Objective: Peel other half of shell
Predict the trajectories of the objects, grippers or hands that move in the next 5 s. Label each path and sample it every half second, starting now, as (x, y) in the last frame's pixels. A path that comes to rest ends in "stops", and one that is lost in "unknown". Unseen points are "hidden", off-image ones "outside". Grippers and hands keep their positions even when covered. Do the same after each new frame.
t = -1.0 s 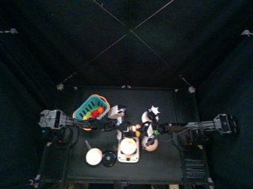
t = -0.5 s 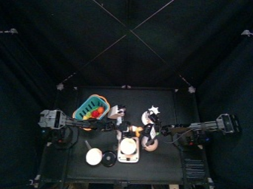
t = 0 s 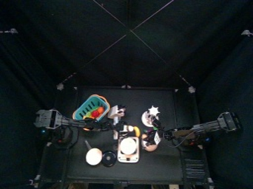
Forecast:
brown eggshell half: (145, 137) (150, 144) (151, 150) (151, 154) (149, 155) (147, 160) (148, 160) (148, 160) (148, 161) (148, 162) (148, 163)
robot's right gripper: (148, 137) (154, 147) (156, 153) (153, 154) (151, 154) (146, 149) (141, 133) (137, 131) (134, 131) stops

